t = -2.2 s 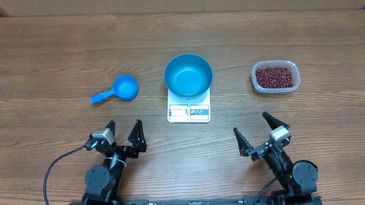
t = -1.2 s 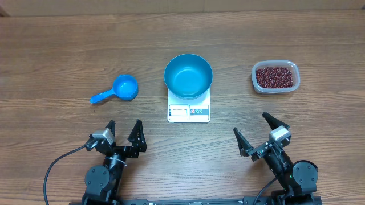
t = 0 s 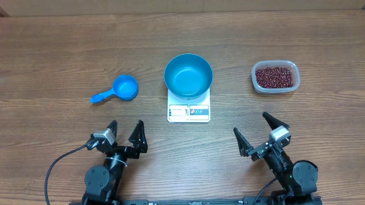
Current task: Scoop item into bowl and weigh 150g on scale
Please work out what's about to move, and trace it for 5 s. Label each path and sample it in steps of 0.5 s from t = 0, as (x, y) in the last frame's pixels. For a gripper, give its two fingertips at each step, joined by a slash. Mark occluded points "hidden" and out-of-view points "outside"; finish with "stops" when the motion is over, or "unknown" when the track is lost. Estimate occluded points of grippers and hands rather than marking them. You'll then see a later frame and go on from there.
blue measuring scoop: (120, 89) (120, 89) (120, 89) (120, 89) (120, 89) (120, 89) (120, 89) (120, 89) (119, 88) (118, 84) (118, 81)
robot's left gripper: (116, 122)/(141, 122) (109, 122)/(139, 127) (81, 104)/(120, 104) (83, 86)/(119, 89) (82, 69)/(114, 77) (94, 77)/(120, 91) (95, 87)/(117, 101) (95, 89)/(116, 103) (97, 84)/(116, 97) (103, 88)/(118, 98) (101, 78)/(115, 88)

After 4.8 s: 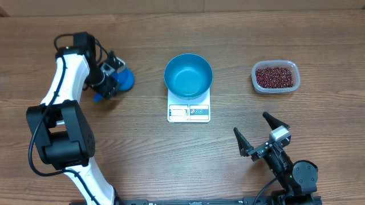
blue measuring scoop: (117, 83) (119, 80) (119, 80) (119, 80) (119, 79) (119, 77) (137, 60) (167, 31) (186, 57) (198, 69) (206, 72)
robot's left gripper: (102, 84)/(116, 94) (101, 80)/(116, 90) (105, 85)/(118, 94) (109, 84)/(119, 90) (111, 84)/(117, 87) (113, 85)/(116, 86) (121, 79)/(123, 79) (167, 49)/(171, 48) (189, 77)/(192, 74) (200, 86)/(203, 84) (212, 88)/(216, 86)
robot's right gripper: (236, 128)/(263, 113) (236, 128)/(263, 113) (236, 128)/(263, 113) (236, 128)/(263, 113) (236, 128)/(263, 113) (236, 128)/(263, 113) (236, 128)/(263, 113) (236, 128)/(263, 113) (235, 129)/(256, 117) (241, 125)/(245, 125) (236, 118)/(242, 121)

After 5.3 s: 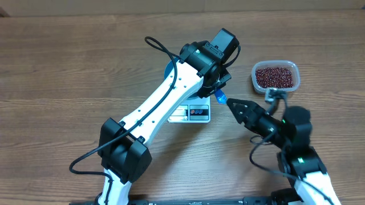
blue measuring scoop: (210, 74) (212, 71) (211, 71) (211, 71) (211, 71) (211, 73) (233, 76) (270, 80) (286, 82) (294, 75) (301, 69)
robot's left gripper: (212, 87)/(215, 85) (216, 87)/(219, 84) (217, 88)/(220, 85) (218, 88)/(221, 86) (218, 89)/(221, 86) (216, 94)/(228, 83) (199, 69)/(229, 51) (159, 93)/(192, 90) (161, 124)/(183, 125) (187, 122)/(187, 122) (195, 121)/(195, 121)
robot's right gripper: (228, 101)/(235, 106) (219, 96)/(224, 99) (220, 92)/(224, 94) (222, 91)/(225, 93) (222, 91)/(224, 92) (223, 92)/(223, 92) (236, 88)/(236, 88) (280, 92)/(280, 92) (296, 97)/(296, 97) (301, 85)/(301, 85) (309, 79)/(309, 79)

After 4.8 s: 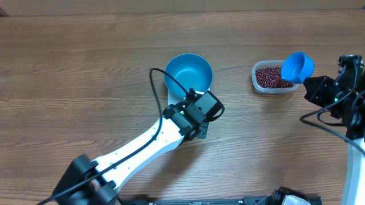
blue measuring scoop: (299, 71) (302, 69) (303, 68) (304, 67) (304, 68) (303, 68) (302, 69) (291, 70) (291, 72) (286, 70) (285, 69)
robot's left gripper: (191, 123)/(192, 123) (196, 118)/(196, 118) (191, 110)/(192, 110) (191, 111)/(191, 111) (192, 110)/(192, 110) (192, 110)/(192, 110) (198, 90)/(198, 90) (128, 80)/(152, 85) (125, 79)/(158, 89) (125, 79)/(158, 89) (131, 84)/(163, 95)
robot's right gripper: (307, 81)/(307, 81) (310, 77)/(310, 77) (311, 77)/(311, 77) (311, 77)/(311, 77) (312, 77)/(312, 77) (311, 77)/(311, 77) (307, 79)/(307, 79) (293, 70)/(293, 70) (297, 72)/(297, 72) (289, 71)/(289, 71) (288, 69)/(288, 69)

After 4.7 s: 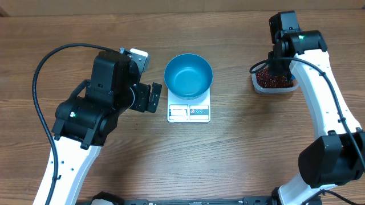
blue measuring scoop: (285, 68) (285, 69) (285, 70) (283, 73) (281, 75) (278, 76) (275, 76) (272, 77) (273, 77) (276, 77) (277, 78)
robot's left gripper: (125, 79)/(158, 89) (137, 100)/(166, 114) (142, 104)/(169, 122) stops
robot's right gripper: (289, 69)/(289, 69) (288, 70)/(288, 70) (287, 71)/(287, 71) (285, 71)/(285, 71) (282, 76)/(282, 76) (276, 83)/(276, 83) (271, 82)/(271, 82) (266, 86)/(266, 86) (266, 88)/(266, 88) (269, 87)/(269, 88) (273, 87)/(273, 87)

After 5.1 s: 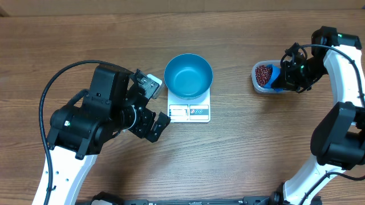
blue measuring scoop: (277, 79) (277, 79) (277, 79) (277, 78) (277, 77) (276, 72) (257, 64) (235, 64) (213, 64) (202, 67) (201, 67)
robot's right gripper: (273, 87)/(274, 87) (273, 90)/(273, 90) (275, 90)/(275, 90) (281, 90)/(281, 90) (286, 89)/(286, 89) (286, 84)/(286, 84) (259, 79)/(259, 79) (227, 64)/(227, 64) (219, 73)/(219, 73) (213, 76)/(213, 76) (213, 75)/(213, 75)

